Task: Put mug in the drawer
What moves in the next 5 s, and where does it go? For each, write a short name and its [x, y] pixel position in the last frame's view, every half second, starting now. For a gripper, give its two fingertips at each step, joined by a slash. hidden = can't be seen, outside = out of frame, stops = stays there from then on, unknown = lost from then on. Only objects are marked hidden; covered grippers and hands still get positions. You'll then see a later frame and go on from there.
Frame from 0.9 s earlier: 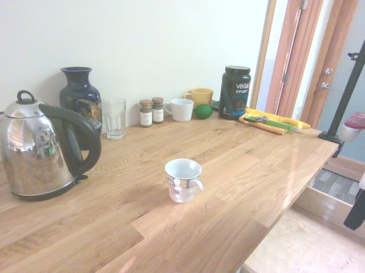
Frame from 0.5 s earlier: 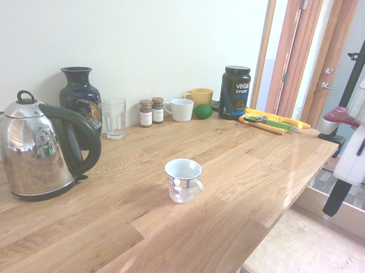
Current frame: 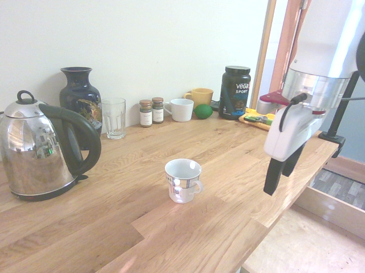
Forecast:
white patterned mug: [184, 181] [184, 181] [184, 181] [184, 181] [185, 181] [186, 181] [187, 181] [188, 180] [196, 176] [226, 162] [256, 149]
robot gripper: [268, 194]/[286, 176] [218, 184]/[239, 167] [179, 186]/[203, 167] [163, 197]/[189, 177] [164, 201]/[187, 182] [168, 204]/[187, 186] [172, 205]/[186, 191] [177, 201]/[183, 195] [184, 195]/[189, 190] [213, 180]/[218, 175] [242, 166]/[248, 161]

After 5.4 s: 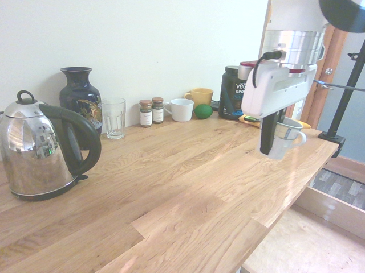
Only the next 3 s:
white patterned mug: [281, 138] [319, 167] [354, 197] [363, 225] [357, 246] [357, 255] [357, 259]
robot gripper: [265, 154]/[271, 149] [309, 182]/[315, 177] [349, 211]/[353, 206] [361, 242]/[363, 236] [355, 265]/[359, 259] [354, 272]/[359, 269] [352, 272]/[361, 268]

